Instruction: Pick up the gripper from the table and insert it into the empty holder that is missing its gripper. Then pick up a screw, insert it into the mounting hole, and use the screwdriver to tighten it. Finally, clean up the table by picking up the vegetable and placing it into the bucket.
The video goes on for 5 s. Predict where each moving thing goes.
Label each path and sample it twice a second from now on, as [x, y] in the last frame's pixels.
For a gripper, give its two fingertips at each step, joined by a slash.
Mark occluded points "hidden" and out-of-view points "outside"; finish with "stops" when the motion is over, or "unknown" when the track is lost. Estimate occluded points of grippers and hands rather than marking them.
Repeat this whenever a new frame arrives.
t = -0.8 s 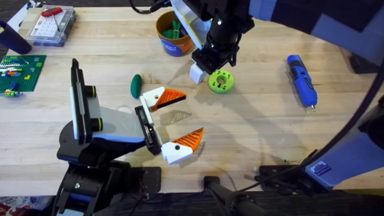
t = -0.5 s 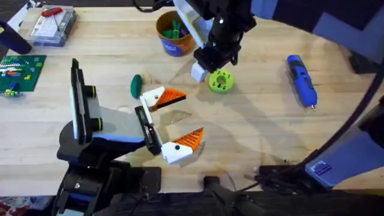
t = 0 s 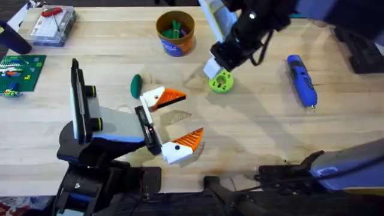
right gripper: [214, 77]/[229, 62] [215, 85]/[228, 72] [215, 91]/[227, 78] [213, 92]/[225, 79] [214, 91]/[224, 80] [216, 89]/[222, 83] [218, 86]/[220, 84] [217, 83]/[220, 81] [217, 80]/[219, 78] [220, 57]/[223, 55] [199, 58]/[202, 56]

